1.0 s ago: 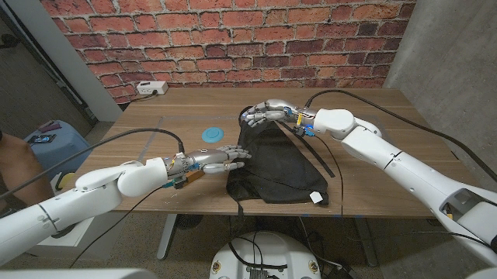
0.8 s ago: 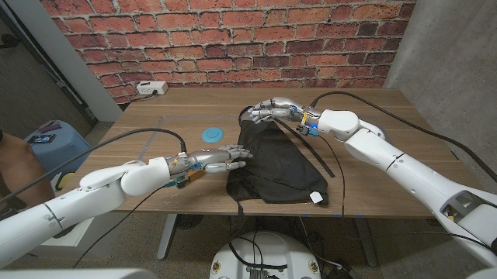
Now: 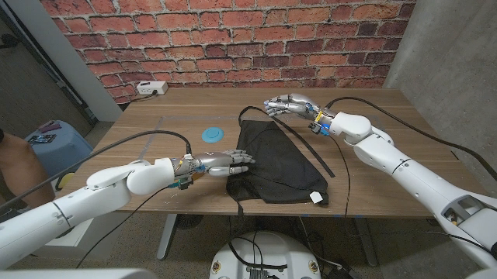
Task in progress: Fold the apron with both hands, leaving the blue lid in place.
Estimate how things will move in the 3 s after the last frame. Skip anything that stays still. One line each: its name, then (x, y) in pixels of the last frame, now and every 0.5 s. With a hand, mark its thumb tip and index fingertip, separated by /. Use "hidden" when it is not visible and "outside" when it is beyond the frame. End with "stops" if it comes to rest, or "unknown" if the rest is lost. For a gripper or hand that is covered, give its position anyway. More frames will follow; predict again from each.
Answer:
right robot hand: (269, 115)/(266, 108) (274, 112)/(271, 105) (277, 110)/(275, 102) (280, 109)/(278, 101) (283, 108)/(281, 100) (284, 107)/(283, 98) (285, 105)/(284, 97)

